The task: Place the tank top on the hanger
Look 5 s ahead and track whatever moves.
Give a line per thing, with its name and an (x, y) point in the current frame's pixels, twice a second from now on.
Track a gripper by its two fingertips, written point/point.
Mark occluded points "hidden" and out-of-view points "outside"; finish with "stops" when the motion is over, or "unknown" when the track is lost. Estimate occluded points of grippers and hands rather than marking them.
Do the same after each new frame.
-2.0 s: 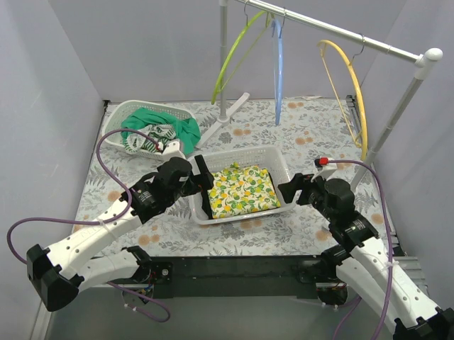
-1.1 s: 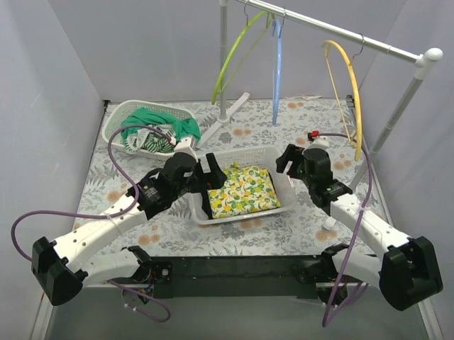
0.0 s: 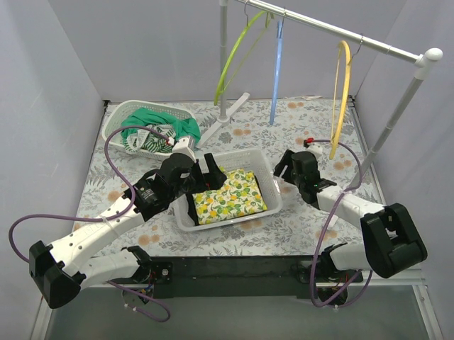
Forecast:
white rectangular basket with lemon-print cloth: (227, 190) (187, 201) (144, 203) (116, 203) stops
green and white striped tank top: (150, 139) (150, 139) (150, 139) (150, 139) (154, 139) (156, 140) (156, 139) (155, 136) (152, 120) (149, 104) (185, 116)
robot's left gripper: (201, 180)/(226, 176) (194, 182)/(218, 175) (176, 177)/(200, 165) (160, 169)/(183, 154) (154, 149)/(174, 132) (145, 132)/(162, 118) (155, 143)/(166, 133) (147, 116)/(148, 114) (113, 38)/(114, 36) (127, 3)/(128, 2) (170, 39)/(171, 39)
robot's right gripper: (277, 167)/(293, 173) (240, 196)/(256, 196) (196, 207)/(213, 201) (170, 215)/(185, 206) (216, 200)/(232, 192) (235, 198)/(251, 190) (235, 200)/(251, 192) (236, 198)/(252, 190) (230, 186)/(247, 178) (229, 173)/(247, 163) (244, 154)/(265, 143)

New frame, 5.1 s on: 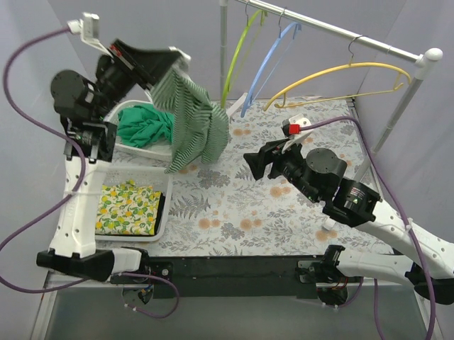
green and white striped tank top: (192, 119) (219, 195) (219, 203) (219, 203) (218, 203) (218, 201) (223, 192) (236, 175) (246, 199) (248, 201) (248, 203)
robot's left gripper: (178, 51)/(179, 51) (230, 225)/(230, 225) (223, 258)/(223, 258) (214, 251)/(215, 250) (210, 243)/(211, 243) (207, 241)/(209, 241) (198, 215)/(200, 214) (173, 141)/(175, 140) (203, 184)/(204, 184) (199, 198)/(201, 198) (197, 195)/(198, 195)
robot's right gripper: (244, 153)/(266, 143) (246, 187)/(264, 178) (221, 197)/(235, 187) (222, 196)/(224, 195) (214, 202)/(224, 190) (226, 198)/(227, 197) (248, 164)/(248, 164) (283, 144)/(283, 144) (263, 220)/(276, 215) (234, 199)/(247, 192) (224, 182)/(238, 176)

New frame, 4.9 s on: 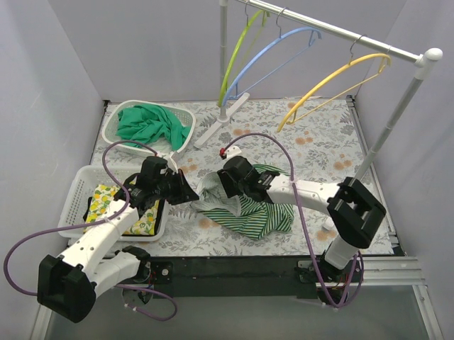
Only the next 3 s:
green and white striped tank top: (248, 203) (246, 203) (231, 195) (225, 174) (222, 166) (222, 191) (224, 193)
robot's left gripper: (197, 197)/(198, 197) (191, 190)/(192, 190) (168, 164)/(169, 164) (158, 95)/(160, 95) (186, 128)/(187, 128) (196, 177)/(208, 175) (194, 159)/(207, 159)
robot's right gripper: (227, 187)/(241, 180) (236, 177)/(236, 177) (226, 173)/(226, 173) (250, 103)/(250, 103) (262, 139)/(262, 139) (251, 183)/(262, 178) (240, 145)/(254, 137)

